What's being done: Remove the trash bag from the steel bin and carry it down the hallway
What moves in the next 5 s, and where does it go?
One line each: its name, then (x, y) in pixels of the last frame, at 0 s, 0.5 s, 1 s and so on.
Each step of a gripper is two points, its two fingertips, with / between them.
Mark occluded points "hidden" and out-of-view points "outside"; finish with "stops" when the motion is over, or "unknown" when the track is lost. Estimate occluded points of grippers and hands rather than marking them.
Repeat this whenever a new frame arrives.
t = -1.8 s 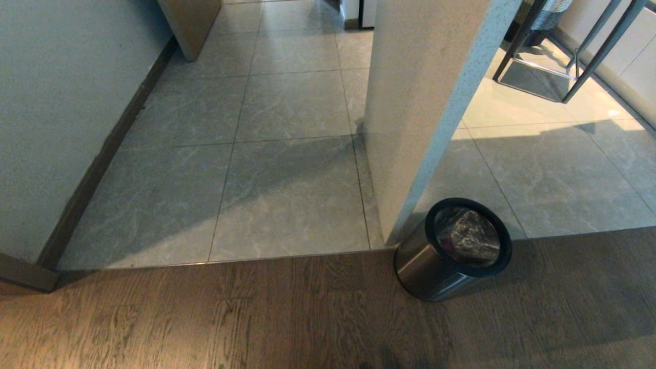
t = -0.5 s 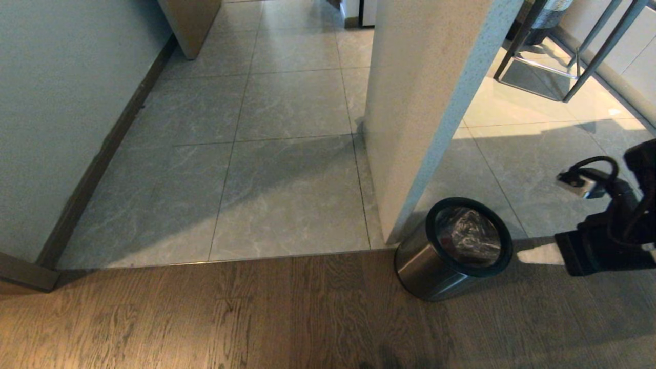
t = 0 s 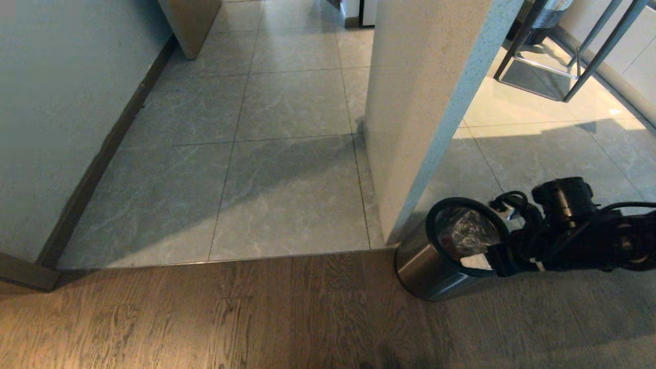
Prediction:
steel bin outer shell with black rim: (452, 250) (452, 250) (452, 250) (453, 250) (457, 251) (466, 247) (478, 241) (491, 234) (532, 224) (582, 214) (612, 234)
clear plastic trash bag: (464, 243) (464, 243) (464, 243) (464, 243) (464, 243) hidden hidden hidden hidden (469, 255) (476, 258)
robot's right gripper: (464, 263)/(491, 252) (433, 253)/(462, 241) (422, 253)/(450, 240) (433, 250)/(439, 248) (440, 253)/(445, 250) (446, 253)/(452, 250) (457, 237)/(463, 233) (479, 227)/(485, 222) (523, 223)/(531, 218) (607, 204)/(618, 199) outside

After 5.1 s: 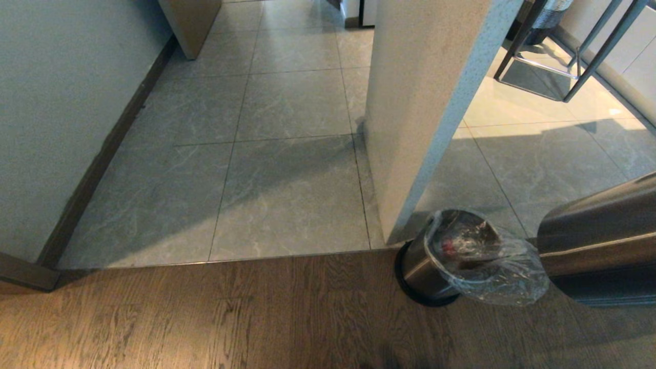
steel bin outer shell with black rim: (618, 242) (609, 245) (600, 248) (597, 253) (599, 257) (599, 256) (593, 259) stops
robot's right gripper: outside outside (614, 215)/(623, 218) (592, 229)/(600, 230) (587, 229)/(594, 231) (586, 231)/(594, 232) (584, 234)/(591, 235) (574, 231)/(601, 234) (564, 222)/(597, 230) (529, 221)/(561, 237) (506, 231)/(533, 247)

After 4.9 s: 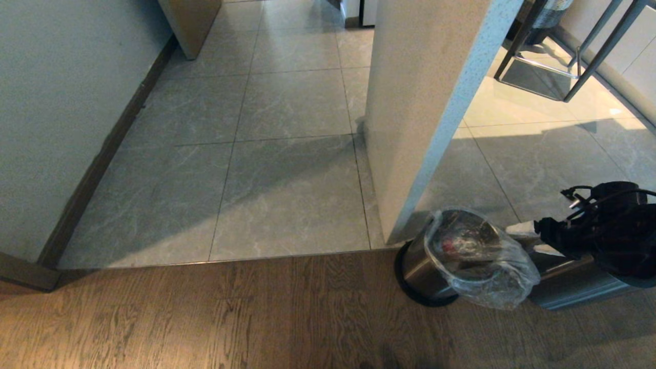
robot's right gripper: (509, 230)/(536, 246) (497, 233)/(524, 247) (493, 237)/(519, 251) (493, 233)/(512, 241) (501, 236)/(502, 237) (505, 229)/(506, 229) (501, 232)/(502, 232) (535, 250)/(553, 259) (547, 263)/(575, 283) (533, 259)/(560, 280) (525, 257)/(550, 277)

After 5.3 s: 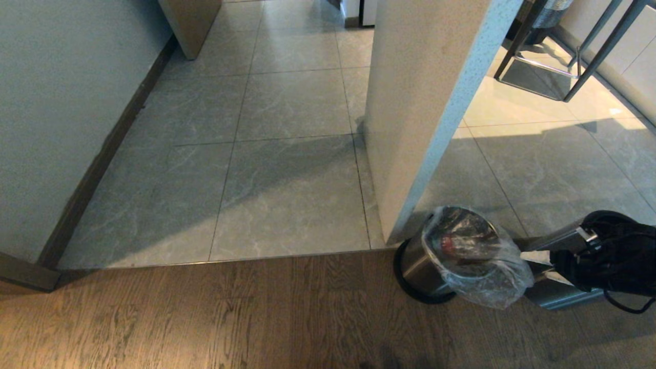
clear plastic trash bag: (475, 256) (475, 256) (473, 256) (472, 254) (470, 253) (469, 253) (469, 252) (471, 253) (474, 251) (466, 247) (462, 246)
robot's right gripper: (521, 256)/(546, 273) (530, 275)/(556, 266) (533, 292)/(550, 263) (520, 297)/(532, 266) (505, 288)/(516, 259) (498, 289)/(508, 259) (499, 279)/(503, 265) (507, 272)/(507, 271) (520, 257)/(521, 256) (491, 245)/(491, 245) (478, 241)/(478, 241)

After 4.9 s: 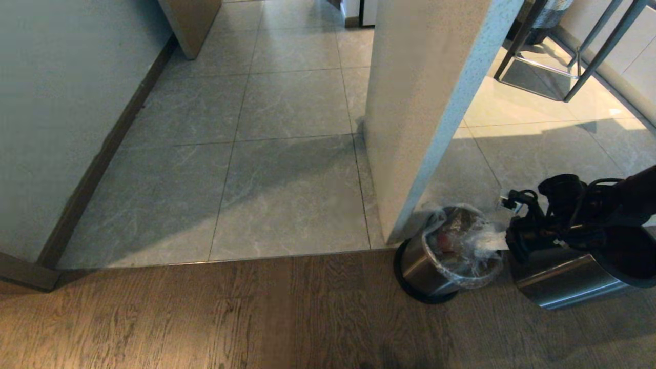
robot's right gripper: (479, 245)/(479, 245) (478, 239)/(478, 238) (464, 234)/(464, 234) (461, 229)/(461, 229) (469, 228)/(469, 227) (470, 234)/(470, 234) (478, 237)/(479, 236) (484, 244)/(491, 237) (501, 248)/(514, 239) (486, 242)/(503, 232) (470, 247)/(491, 239)

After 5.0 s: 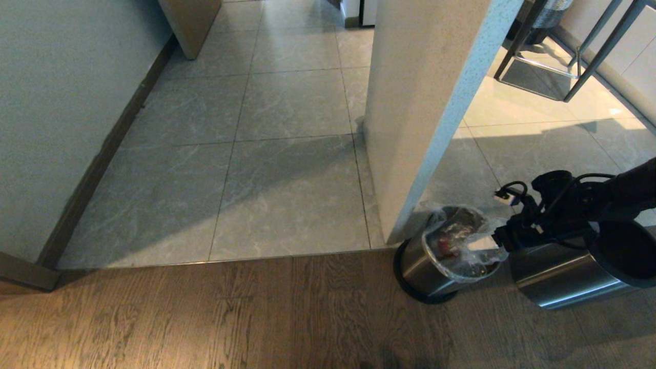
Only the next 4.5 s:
clear plastic trash bag: (462, 245) (455, 243) (452, 242) (450, 242) (450, 242) (450, 242) (451, 241) (456, 237) (468, 224) (489, 203)
robot's right gripper: (470, 247)/(491, 239) (453, 236)/(476, 224) (445, 241)/(466, 227) (440, 239)/(461, 225) (439, 239)/(460, 224) (442, 235)/(452, 228) (452, 233)/(453, 233) (465, 213)/(466, 213) (484, 190)/(485, 190) (517, 147)/(517, 147)

